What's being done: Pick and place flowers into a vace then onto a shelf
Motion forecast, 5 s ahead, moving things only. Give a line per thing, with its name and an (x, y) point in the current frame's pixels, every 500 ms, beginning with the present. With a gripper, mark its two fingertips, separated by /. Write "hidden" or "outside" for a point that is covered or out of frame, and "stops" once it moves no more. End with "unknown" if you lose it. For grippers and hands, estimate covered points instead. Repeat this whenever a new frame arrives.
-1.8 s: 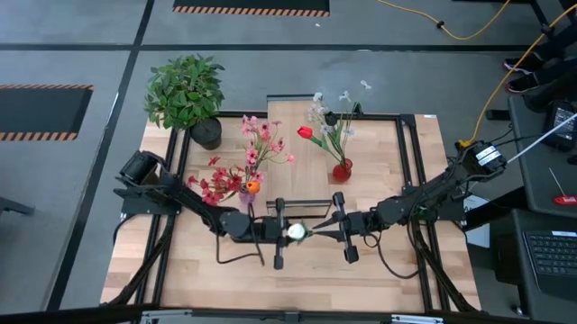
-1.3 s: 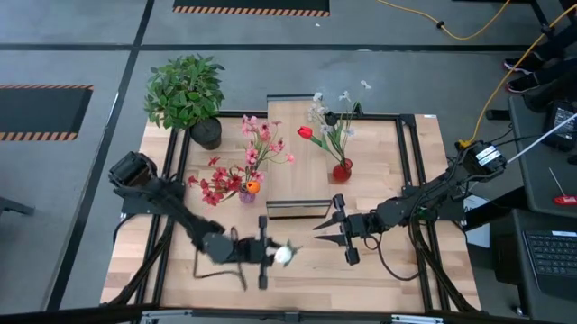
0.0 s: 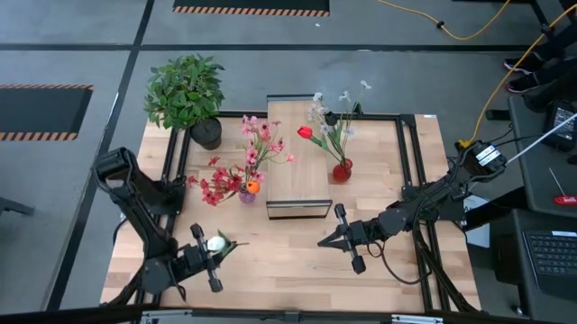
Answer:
white tulip: (225, 244) (202, 208) (185, 201) (180, 165) (180, 147) (197, 148) (203, 144) (210, 142) (219, 151) (224, 157) (226, 163)
robot's left gripper: (237, 243)/(237, 244) (219, 209)/(219, 210) (210, 199)/(210, 199) (207, 161)/(207, 161) (203, 140)/(203, 141) (210, 145)/(210, 145) (212, 141)/(212, 141) (214, 138)/(214, 138) (221, 143)/(222, 143) (228, 153)/(228, 154) (233, 166)/(233, 166)
robot's right gripper: (319, 246)/(319, 245) (318, 246)/(318, 246) (316, 241)/(316, 241) (312, 233)/(312, 232) (312, 233)/(312, 232) (312, 233)/(312, 232) (313, 233)/(312, 232) (313, 233)/(312, 232) (313, 233)/(313, 233) (313, 233)/(313, 233) (315, 239)/(315, 239)

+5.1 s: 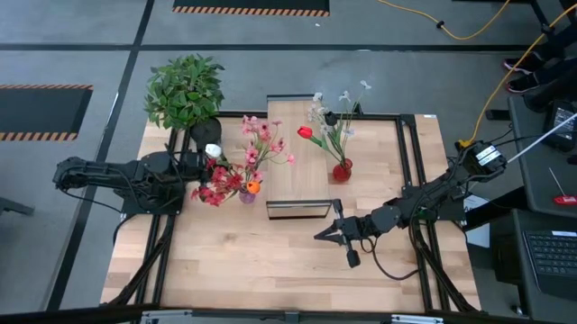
white tulip: (226, 165) (231, 168) (236, 172) (241, 176) (239, 176) stops
robot's left gripper: (233, 167)/(233, 167) (236, 172)/(236, 173) (240, 177)/(240, 177) (243, 181)/(244, 181) (243, 177)/(244, 181) (239, 174)/(239, 181) (232, 173)/(233, 180) (225, 183)/(224, 187) (217, 196)/(217, 196) (214, 201)/(214, 201) (216, 217)/(216, 217)

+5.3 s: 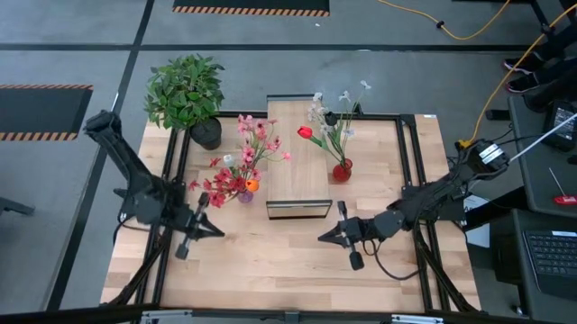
red vase: (343, 171) (343, 171) (343, 171) (343, 171) (343, 171) (343, 171) (343, 171) (342, 169) (341, 167) (340, 165) (341, 159)
red tulip: (321, 145) (321, 145) (321, 145) (321, 145) (321, 145) (321, 145) (321, 145) (318, 143) (314, 138) (318, 126) (323, 120)
black tulip: (335, 137) (335, 137) (335, 137) (335, 137) (335, 137) (335, 137) (335, 137) (331, 135) (324, 131) (325, 122) (332, 115)
white blossom sprig: (339, 121) (339, 121) (339, 121) (339, 121) (339, 121) (339, 121) (339, 121) (333, 119) (325, 114) (331, 110) (334, 112)
robot's left gripper: (225, 234)/(225, 234) (238, 244)/(238, 244) (248, 244)/(248, 244) (249, 243)/(249, 243) stops
robot's right gripper: (318, 240)/(318, 240) (334, 233)/(334, 232) (350, 216)/(350, 216) (351, 210)/(352, 208) (346, 207)/(354, 196) (347, 198)/(356, 186) (340, 185)/(350, 173) (340, 174)/(351, 164) (337, 170)/(347, 160) stops

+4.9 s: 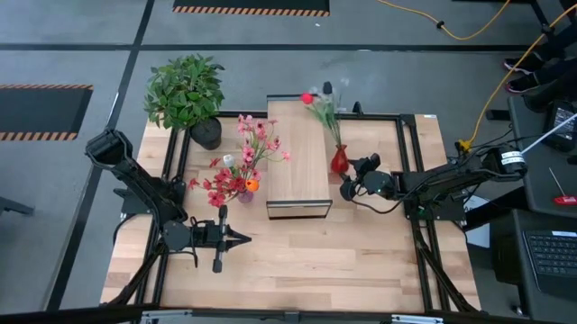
red vase: (340, 160) (346, 156) (352, 151) (354, 150) (354, 151) (355, 151) (355, 151) stops
white blossom sprig: (334, 111) (331, 115) (328, 119) stops
robot's right gripper: (337, 170)/(347, 160) (337, 171)/(347, 161) (334, 173)/(344, 162) (346, 157)/(357, 145) (351, 150)/(360, 140) (345, 143)/(353, 132) (343, 147)/(350, 135) (342, 147)/(349, 136) (342, 150)/(349, 139) (343, 148)/(350, 139) (346, 152)/(351, 145)

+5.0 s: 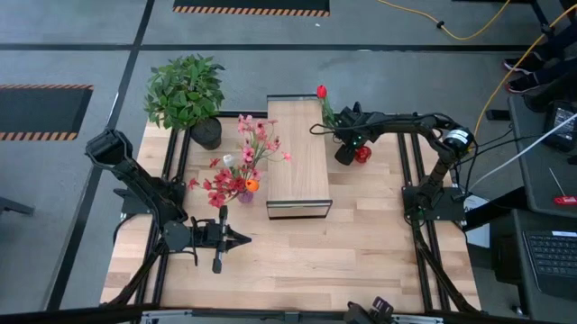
red vase: (360, 151) (359, 149) (353, 147) (348, 144) (344, 142) (343, 143) (349, 147) (356, 151) (356, 150) (354, 145) (357, 140)
red tulip: (332, 117) (330, 115) (327, 112) (325, 110) (322, 107) (322, 106) (325, 111) (327, 113) (327, 113) (324, 111) (325, 106)
black tulip: (331, 121) (330, 120) (328, 118) (325, 116) (324, 114) (324, 113) (327, 116) (329, 116) (328, 115) (329, 107) (331, 97)
white blossom sprig: (328, 121) (327, 119) (324, 117) (322, 114) (319, 111) (318, 110) (323, 112) (324, 112) (324, 111) (321, 106) (322, 99)
robot's right gripper: (346, 152)/(351, 145) (346, 148)/(350, 143) (340, 146)/(345, 141) (335, 140)/(340, 136) (331, 139)/(336, 135) (330, 142)/(335, 138) (336, 142)/(341, 138) (344, 144)/(349, 140) (342, 144)/(347, 141) (342, 137)/(347, 134) (344, 129)/(350, 125)

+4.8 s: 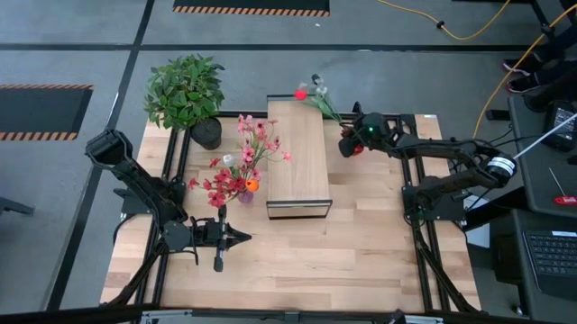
red vase: (353, 142) (361, 137) (370, 134) (379, 133) (376, 138) (373, 145) (369, 148) (365, 151) (362, 157) (360, 159) (355, 157)
red tulip: (322, 109) (329, 102) (337, 95) (345, 89) (345, 91) (339, 102) (335, 106) (335, 112) (367, 143) (406, 169) (392, 167)
black tulip: (329, 102) (334, 92) (342, 86) (351, 80) (352, 77) (342, 86) (337, 86) (337, 90) (361, 107) (373, 107) (366, 102)
white blossom sprig: (320, 103) (324, 94) (330, 89) (338, 85) (337, 82) (328, 87) (320, 84) (316, 84) (331, 100) (342, 103) (337, 99)
robot's right gripper: (342, 133)/(347, 130) (349, 125)/(355, 121) (355, 124)/(362, 120) (364, 122)/(371, 118) (367, 126)/(373, 122) (364, 136)/(368, 130) (362, 140)/(365, 133) (358, 143)/(361, 134) (367, 151)/(368, 142) (359, 154)/(360, 145) (350, 149)/(352, 141)

